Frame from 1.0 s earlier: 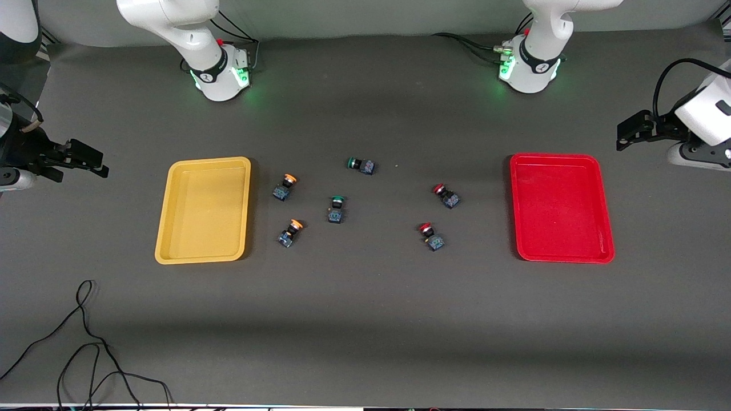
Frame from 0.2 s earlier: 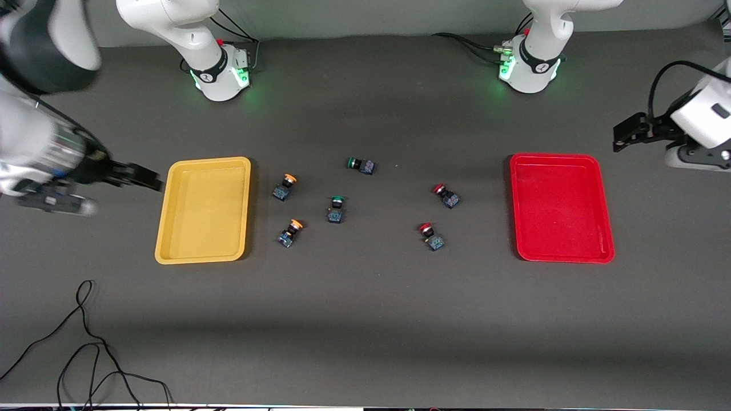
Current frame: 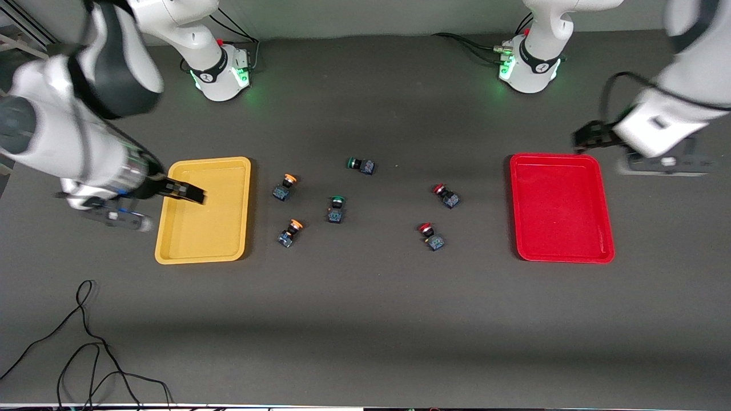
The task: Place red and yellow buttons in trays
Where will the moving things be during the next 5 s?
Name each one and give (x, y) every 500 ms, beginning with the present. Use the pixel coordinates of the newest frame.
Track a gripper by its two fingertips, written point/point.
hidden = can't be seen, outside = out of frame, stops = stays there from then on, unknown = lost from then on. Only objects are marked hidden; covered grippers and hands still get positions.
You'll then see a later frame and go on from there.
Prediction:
yellow push button: (284, 186) (284, 186) (284, 186) (284, 186) (277, 186) (230, 184) (199, 183) hidden hidden hidden hidden
red push button: (447, 196) (447, 196) (447, 196) hidden hidden hidden (477, 210) (506, 211) (535, 211) (541, 211) hidden
robot's left gripper: (582, 151)/(628, 152) (475, 161)/(512, 147) (441, 180)/(471, 163) (434, 203)/(460, 187) (436, 206)/(457, 193) (442, 204)/(452, 197) (499, 209)/(514, 204) (555, 211)/(569, 210) (535, 212)/(553, 211) (551, 218)/(585, 216) (497, 235)/(527, 219)
robot's right gripper: (165, 191)/(200, 199) (225, 195)/(254, 205) (263, 188)/(289, 198) (268, 186)/(291, 196) (273, 192)/(284, 197) (216, 185)/(227, 191) (195, 189)/(207, 194) (192, 195)/(217, 206) (257, 216)/(283, 228) (270, 234)/(294, 247) (279, 242)/(287, 247)

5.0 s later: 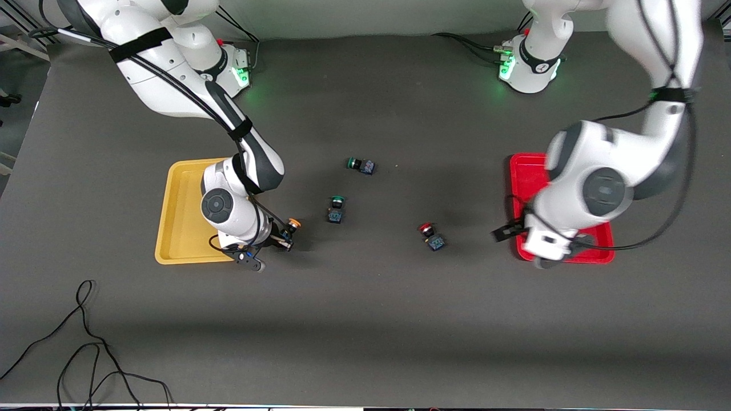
yellow push button: (288, 232) (251, 224) (226, 224) (219, 224) stops
red push button: (432, 236) (432, 236) hidden (439, 249) (500, 231) (584, 212) stops
robot's left gripper: (502, 234)/(534, 218) (427, 245)/(453, 228) (424, 250)/(447, 236) (432, 251)/(443, 244) (489, 241)/(503, 235) (581, 222)/(596, 221) (577, 217)/(597, 216) (594, 210)/(630, 208) (633, 171)/(678, 169) (636, 154)/(687, 154) (624, 154)/(675, 155)
robot's right gripper: (279, 242)/(288, 247) (239, 235)/(248, 240) (204, 230)/(219, 236) (164, 213)/(193, 224) (94, 167)/(132, 168) (84, 155)/(124, 154) (77, 166)/(119, 165) (78, 179)/(121, 179) stops

